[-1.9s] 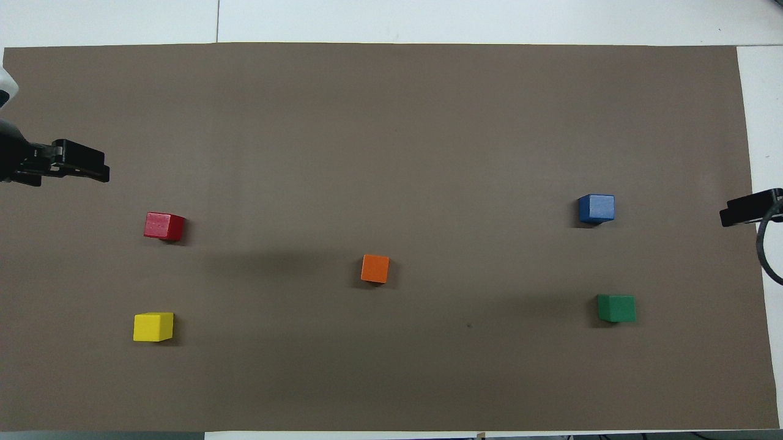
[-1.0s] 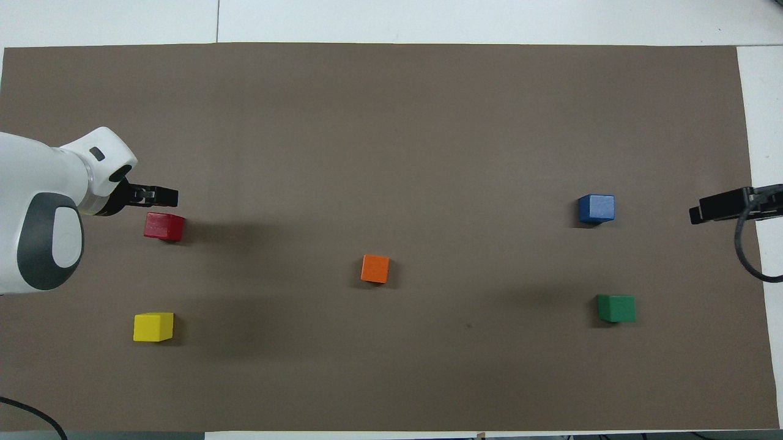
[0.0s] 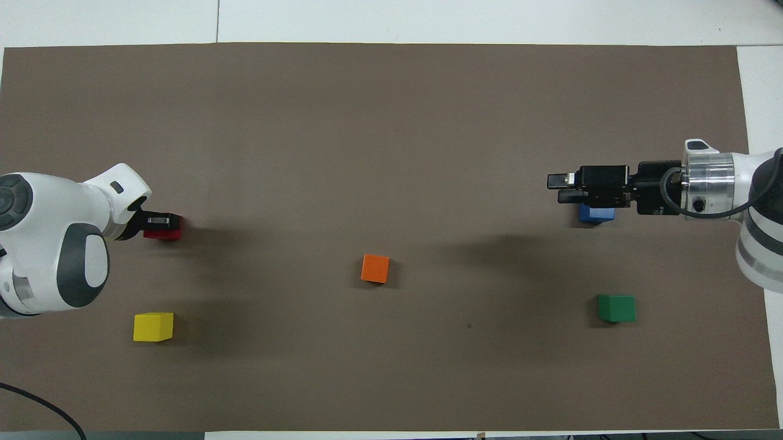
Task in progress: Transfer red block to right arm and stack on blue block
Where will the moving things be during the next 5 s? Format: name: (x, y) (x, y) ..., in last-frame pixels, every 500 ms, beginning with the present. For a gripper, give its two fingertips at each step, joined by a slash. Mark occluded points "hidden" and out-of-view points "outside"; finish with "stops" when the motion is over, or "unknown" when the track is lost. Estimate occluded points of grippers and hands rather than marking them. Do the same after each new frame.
red block: (164, 226) (165, 214) (274, 237) (376, 209) (417, 237) (408, 261) (400, 265) (396, 266) (396, 266) (399, 233) (434, 212)
robot's left gripper: (172, 222)/(141, 221) (174, 201)/(148, 215) (268, 214)/(247, 246) (376, 185)/(372, 226) (412, 218)/(415, 257) (404, 242)/(407, 281) (398, 247)/(402, 286) (392, 248)/(397, 287) (359, 215)/(369, 284) (167, 144)/(173, 221) (94, 136)/(76, 203)
robot's right gripper: (557, 196)/(547, 183) (507, 217)/(515, 203) (472, 245)/(505, 231) (437, 266)/(480, 255) (412, 279)/(458, 268) (385, 285)/(434, 274) (381, 288)/(420, 280) (383, 288)/(412, 282) (382, 287)/(411, 280) (380, 250)/(405, 244) (421, 224)/(436, 217)

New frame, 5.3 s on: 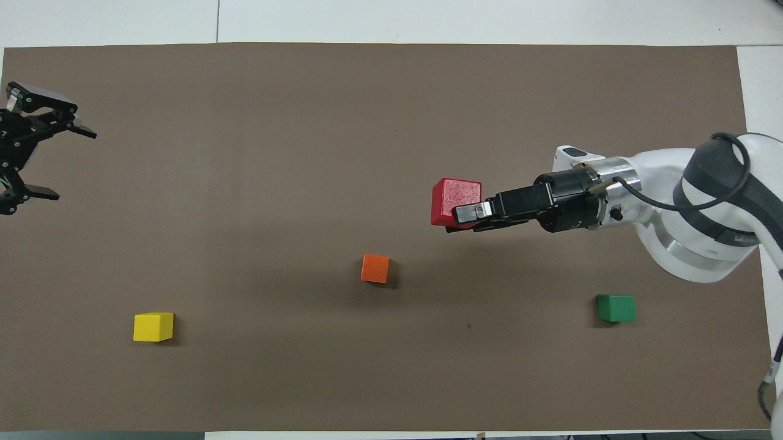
red block: (456, 203) (496, 216) (560, 223) (614, 213) (622, 202) hidden hidden hidden (615, 200) stops
robot's left gripper: (83, 132)/(48, 189) (58, 135)/(5, 175) (79, 134)/(21, 157) (64, 166)/outside (89, 196)/(24, 204) (113, 191)/(44, 199) (91, 206)/(21, 217) (88, 201)/(18, 213) (95, 200)/(27, 211) (90, 193)/(21, 204) (89, 192)/(20, 204)
robot's right gripper: (446, 225)/(455, 217) (494, 237)/(486, 234) (570, 237)/(546, 239) (634, 226)/(602, 233) (637, 213)/(606, 217) (626, 213)/(597, 215) (624, 210)/(596, 211) (626, 210)/(598, 211) (642, 206)/(595, 206) (682, 173)/(626, 176) (745, 161)/(678, 172)

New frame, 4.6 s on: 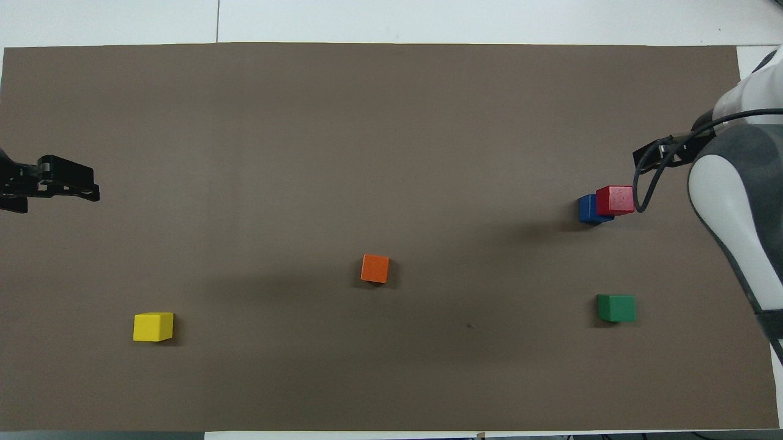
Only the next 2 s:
robot's right gripper: (699, 161)/(640, 167) (760, 181)/(691, 192) outside/(719, 209) outside/(716, 198) (780, 196)/(712, 199)

